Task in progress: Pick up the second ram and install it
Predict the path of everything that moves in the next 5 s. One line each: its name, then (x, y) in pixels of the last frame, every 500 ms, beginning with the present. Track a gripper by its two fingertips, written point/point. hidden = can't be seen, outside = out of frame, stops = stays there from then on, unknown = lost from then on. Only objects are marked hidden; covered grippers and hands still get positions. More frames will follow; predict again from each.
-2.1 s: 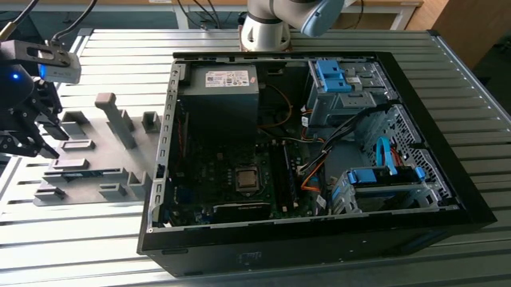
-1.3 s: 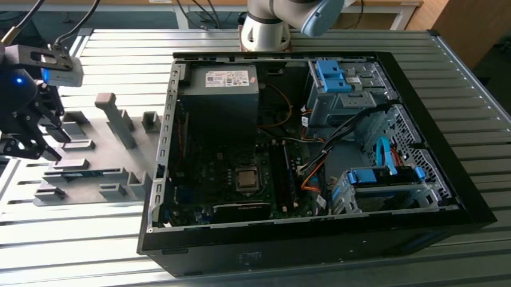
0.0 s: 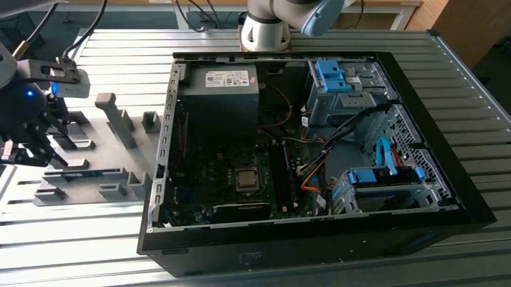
gripper: (69, 155)/(61, 173) (71, 157)/(63, 174) (71, 157)/(63, 174) (71, 158)/(63, 175) (71, 158)/(63, 175) (72, 159)/(65, 176) (74, 162)/(67, 179) (76, 164)/(69, 181) (78, 166)/(72, 182) (80, 168)/(74, 185) (82, 169)/(76, 186)

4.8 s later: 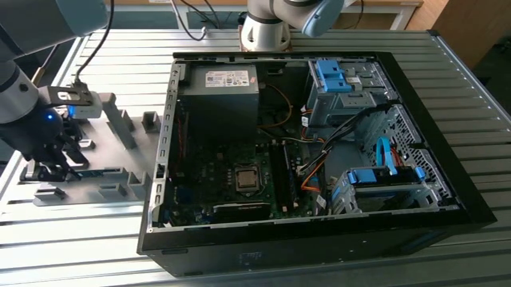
gripper: (81, 169)/(75, 185) (82, 170)/(77, 185) (81, 172)/(77, 184) (81, 173)/(77, 186) (81, 176)/(78, 184) stops

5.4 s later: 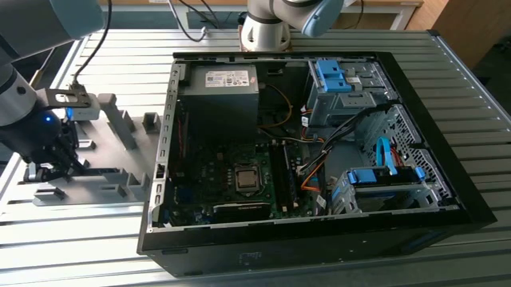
green RAM stick: (81, 171) (79, 169) (76, 168) (75, 167) (74, 166) (74, 165) (73, 165) (72, 164) (71, 162) stops
gripper: (78, 177)/(77, 179) (75, 175)/(75, 177) (73, 173)/(72, 175) (71, 171)/(70, 173) (71, 171)/(70, 173) (70, 171)/(69, 172) (70, 170)/(69, 172) (69, 169)/(68, 171) (68, 168)/(67, 170) stops

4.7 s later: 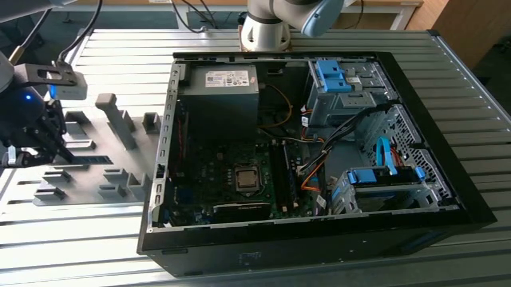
green RAM stick: (69, 160) (69, 159) (68, 159) (67, 158) (66, 157) (65, 156) (65, 155) (63, 153) (60, 150) (55, 145) (53, 143)
gripper: (66, 166)/(65, 168) (65, 165)/(64, 167) (64, 165)/(63, 167) (63, 164)/(62, 166) (62, 163)/(62, 165) (61, 162)/(61, 164) (61, 161)/(60, 163) (59, 160)/(58, 162) (56, 157)/(55, 159) (49, 151)/(48, 153) (46, 148)/(45, 150)

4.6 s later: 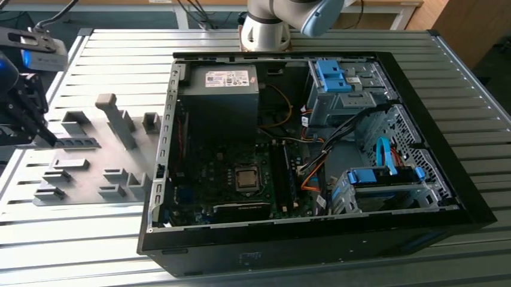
green RAM stick: (54, 143) (53, 142) (51, 141) (51, 141) (50, 140) (47, 137) (44, 134) (41, 130) (39, 126) (36, 122) (32, 118)
gripper: (48, 150)/(47, 152) (46, 148)/(45, 150) (46, 148)/(45, 150) (45, 148)/(44, 150) (45, 147)/(44, 149) (42, 145)/(41, 147) (39, 142)/(38, 144) (35, 138)/(34, 140) (30, 134)/(29, 136) (26, 130)/(25, 132) (22, 126)/(21, 128)

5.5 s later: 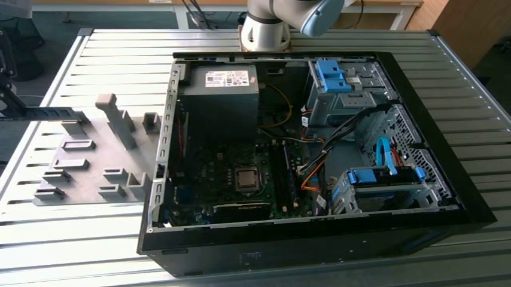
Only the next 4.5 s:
green RAM stick: (25, 114) (17, 108) (11, 102) (6, 96) (5, 95) (6, 95) (12, 94) (20, 94) (27, 94) (34, 93)
gripper: (18, 122)/(17, 125) (13, 118)/(11, 120) (6, 112)/(5, 114) outside outside outside (6, 104)/(5, 107) (13, 104)/(11, 106) (20, 104)/(18, 106) (27, 104)/(26, 106)

